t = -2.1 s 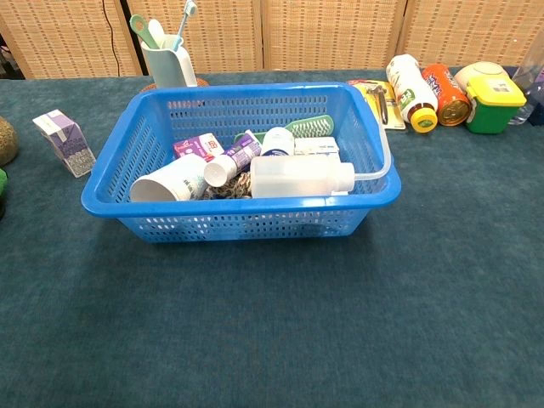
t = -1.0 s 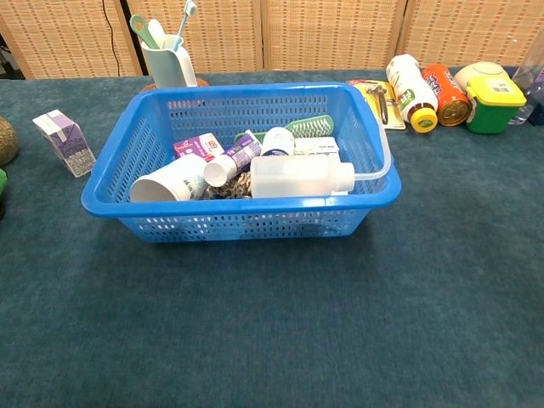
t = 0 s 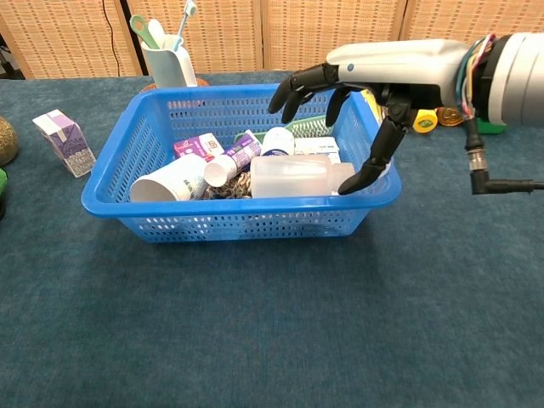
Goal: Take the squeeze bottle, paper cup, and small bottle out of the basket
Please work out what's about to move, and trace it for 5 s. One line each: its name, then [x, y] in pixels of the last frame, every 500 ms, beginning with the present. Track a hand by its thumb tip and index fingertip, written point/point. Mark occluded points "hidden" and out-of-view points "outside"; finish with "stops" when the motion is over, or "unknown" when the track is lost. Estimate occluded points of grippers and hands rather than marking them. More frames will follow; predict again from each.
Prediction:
translucent squeeze bottle: [305, 176] [304, 176] [301, 171] [295, 154] [413, 39] [490, 127] [469, 145] stops
left robot hand: outside outside outside outside outside outside outside [44, 158]/[112, 42] [84, 172]/[148, 64] [151, 195]/[207, 100] [163, 177]/[212, 100]
right robot hand: [340, 191]/[285, 121] [322, 194]/[281, 137] [313, 189]/[286, 148] [307, 170]/[279, 133] [423, 57]/[400, 15] [517, 116]/[484, 87] outside outside outside outside outside

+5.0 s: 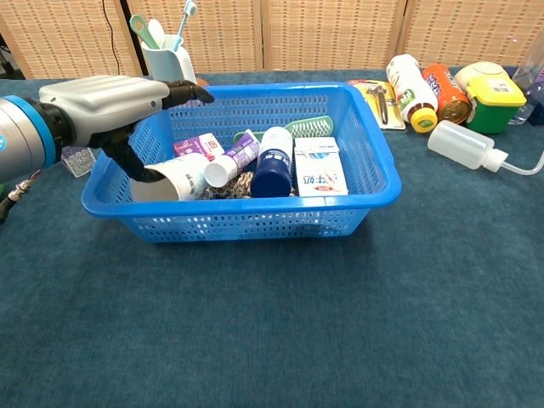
white paper cup: [169, 181] [155, 169] [128, 91] [38, 3] [85, 90] [92, 102] stops
small purple tube with white cap: [233, 159] [233, 159] [233, 159] [233, 159] [233, 159] [233, 159] [233, 159] [233, 159] [233, 159] [237, 158] [247, 159]
left robot hand: [163, 177]/[212, 100] [142, 164]/[178, 152] [104, 79]/[150, 72] outside [48, 4]/[81, 0] [136, 91]/[182, 0] [168, 151]/[231, 53] [176, 179]/[244, 95] [192, 194]/[259, 121] [213, 180]/[271, 122] [229, 171]/[263, 145]

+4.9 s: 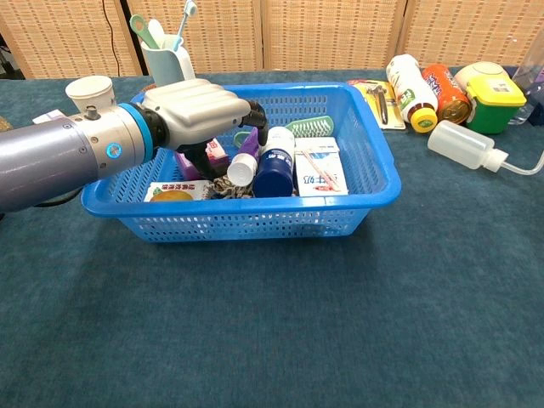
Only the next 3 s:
small purple tube with white cap: [246, 158] [247, 147] [235, 111] [194, 53] [94, 16] [85, 53] [90, 96]
left robot hand: [226, 171]/[263, 143] [232, 154]/[260, 135] [221, 110]/[246, 95] [174, 53]/[200, 39] [64, 9]/[89, 7] [67, 54]/[89, 43] [55, 62]/[71, 23]

